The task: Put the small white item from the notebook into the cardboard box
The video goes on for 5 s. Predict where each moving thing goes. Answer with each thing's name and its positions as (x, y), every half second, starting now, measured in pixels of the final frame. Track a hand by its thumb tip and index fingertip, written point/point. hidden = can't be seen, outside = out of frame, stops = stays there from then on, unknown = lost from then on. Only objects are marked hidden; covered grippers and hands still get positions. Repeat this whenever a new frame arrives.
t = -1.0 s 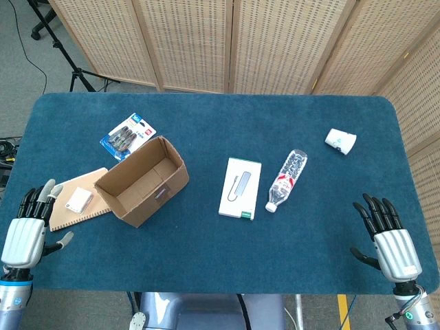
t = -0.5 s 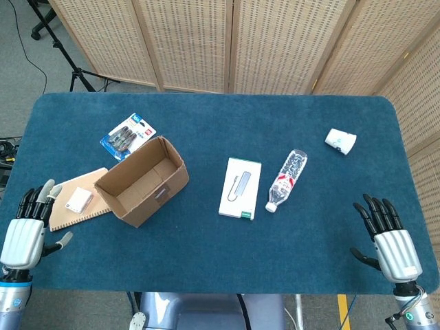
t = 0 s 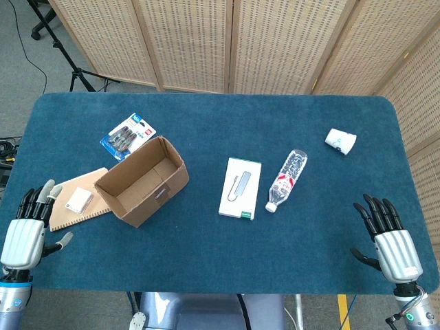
left robot hand: (71, 234)/(60, 186) (68, 232)/(57, 184) (60, 223)/(51, 181) (58, 215)/(56, 183) (62, 215)/(63, 183) (71, 216)/(75, 182) (76, 218)/(82, 183) (80, 218)/(86, 182) (80, 217)/(86, 182) (81, 216)/(86, 188) (75, 211)/(80, 183)

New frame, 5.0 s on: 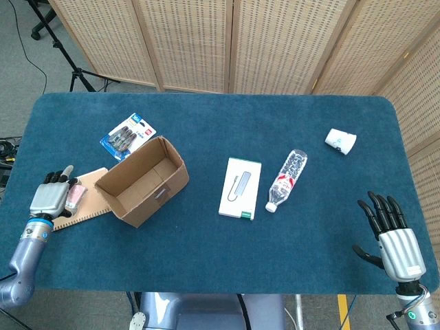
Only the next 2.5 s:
small white and pink pack: (74, 196) (65, 179) (96, 168) (126, 169) (133, 189) (135, 197)
left robot hand: (75, 211)/(80, 183) (69, 195)/(71, 164) (100, 185)/(103, 152) (129, 186)/(133, 153) (125, 188)/(127, 145) (94, 207)/(89, 160)

